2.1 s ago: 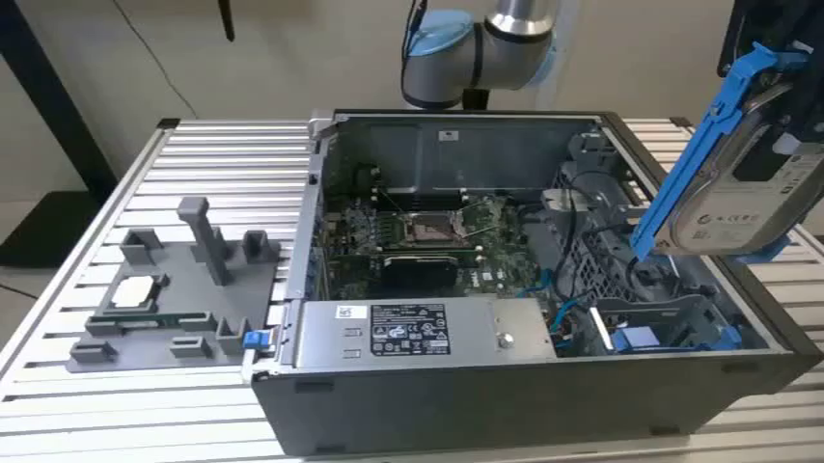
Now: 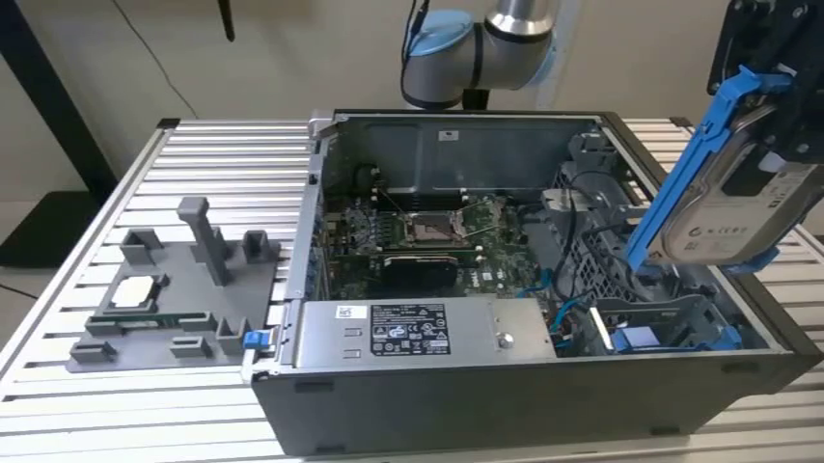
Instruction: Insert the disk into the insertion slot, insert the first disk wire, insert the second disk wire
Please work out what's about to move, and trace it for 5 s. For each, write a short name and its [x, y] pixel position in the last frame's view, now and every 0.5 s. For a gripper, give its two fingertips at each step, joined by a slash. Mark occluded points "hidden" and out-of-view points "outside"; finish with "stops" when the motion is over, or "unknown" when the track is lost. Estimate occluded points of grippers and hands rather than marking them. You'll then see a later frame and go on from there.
hard disk in blue caddy: [743, 184] [736, 192] [728, 201] [721, 210] [714, 219] [707, 228] [701, 237] [697, 243] [692, 249] [688, 255] [684, 261]
gripper: [725, 180]/[725, 180] [719, 189]/[719, 189] [714, 196]/[714, 196] [709, 203]/[709, 203] [704, 212]/[704, 212] [700, 221]/[700, 221] [694, 229]/[694, 229] [689, 236]/[689, 236] [684, 243]/[684, 243] [681, 249]/[681, 249] [679, 254]/[679, 254]

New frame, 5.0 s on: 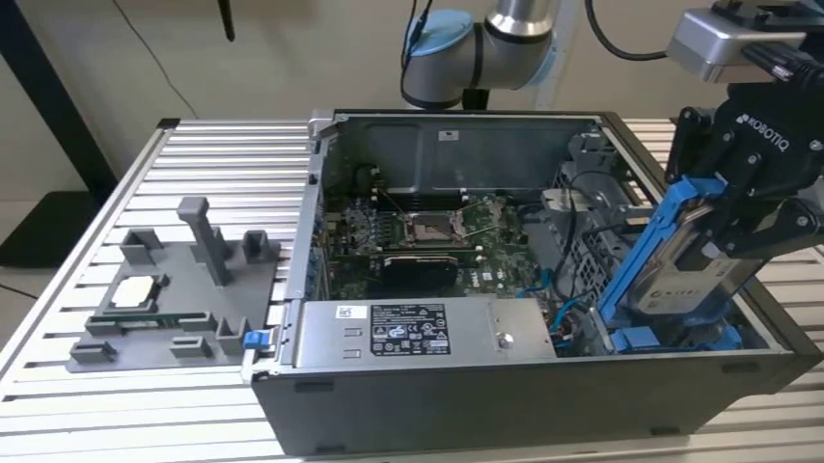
hard disk in blue caddy: [684, 261] [680, 266] [677, 272] [669, 286] [656, 307] [639, 334] stops
gripper: [679, 254]/[679, 254] [675, 259]/[675, 259] [669, 266]/[669, 266] [664, 273]/[664, 273] [647, 226]/[701, 304] [649, 217]/[703, 295] [646, 207]/[696, 284] [639, 197]/[685, 272] [632, 186]/[675, 259] [628, 179]/[668, 251] [638, 223]/[638, 223]

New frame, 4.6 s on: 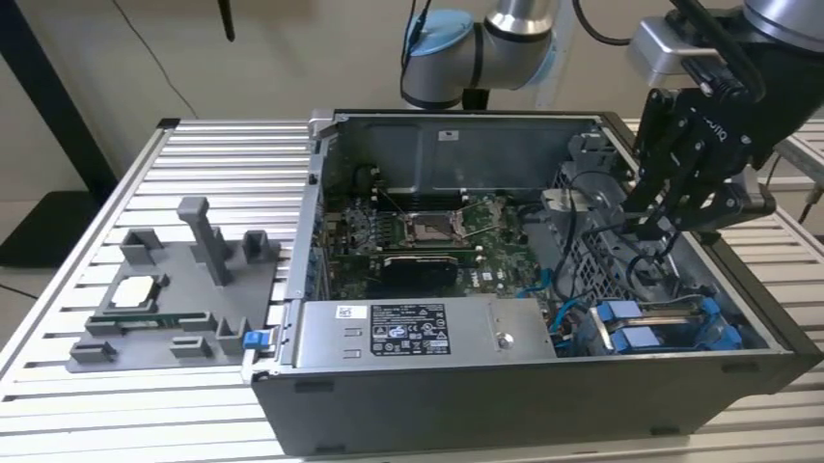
black disk wire with connector: [610, 229] [610, 229] [610, 228] [610, 227] [612, 227] [616, 230] [621, 233] [624, 237] [630, 241] [635, 244] [638, 247]
gripper: [628, 179]/[668, 251] [636, 223]/[636, 223] [632, 222]/[632, 222] [631, 217]/[631, 217] [634, 218]/[634, 218] [642, 225]/[642, 225] [650, 234]/[650, 234] [656, 243]/[656, 243] [662, 251]/[662, 251] [669, 257]/[669, 257] [675, 262]/[675, 262]

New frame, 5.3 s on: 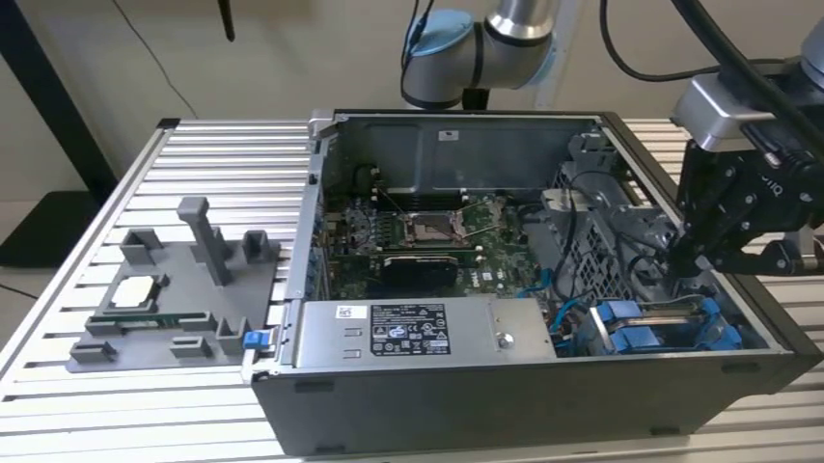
gripper: [679, 265]/[679, 265] [683, 269]/[683, 269] [687, 270]/[687, 270] [697, 274]/[697, 274] [697, 277]/[697, 277] [696, 278]/[696, 278] [689, 278]/[689, 278] [684, 281]/[684, 281] [683, 287]/[683, 287] stops

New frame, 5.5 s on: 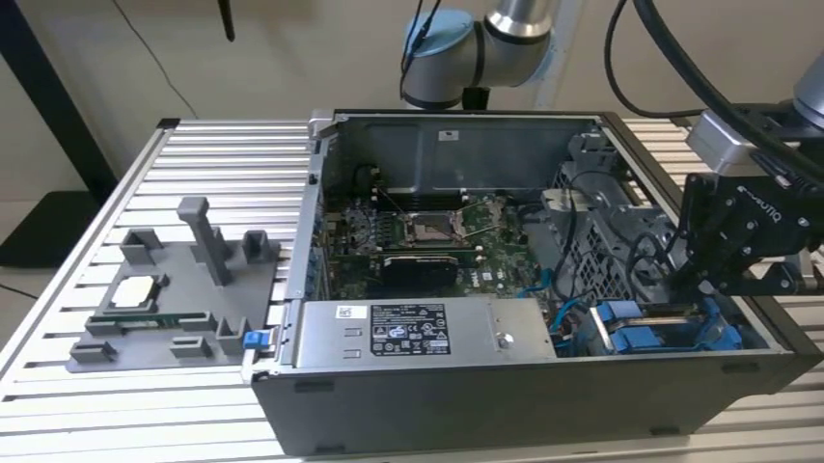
gripper: [682, 293]/[682, 293] [680, 292]/[680, 292] [680, 294]/[680, 294] [680, 296]/[680, 296] [679, 297]/[679, 297] [676, 301]/[676, 301] [663, 255]/[715, 329] [674, 239]/[730, 313] [684, 222]/[744, 297] [685, 221]/[745, 296] [690, 221]/[752, 295]

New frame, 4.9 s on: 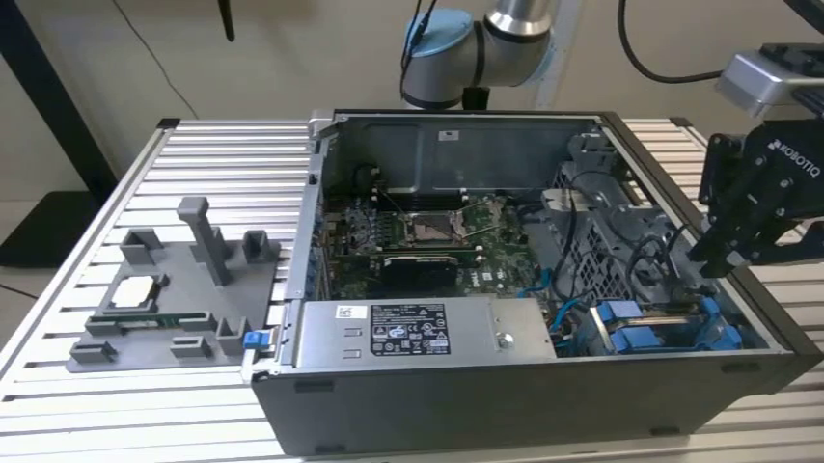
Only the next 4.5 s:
gripper: [688, 221]/[749, 296] [701, 220]/[765, 295] [715, 220]/[782, 294] [719, 220]/[786, 293] [710, 210]/[773, 280] [707, 202]/[769, 270] [707, 197]/[769, 265] [707, 197]/[769, 264] [700, 195]/[761, 262] [696, 190]/[755, 255]

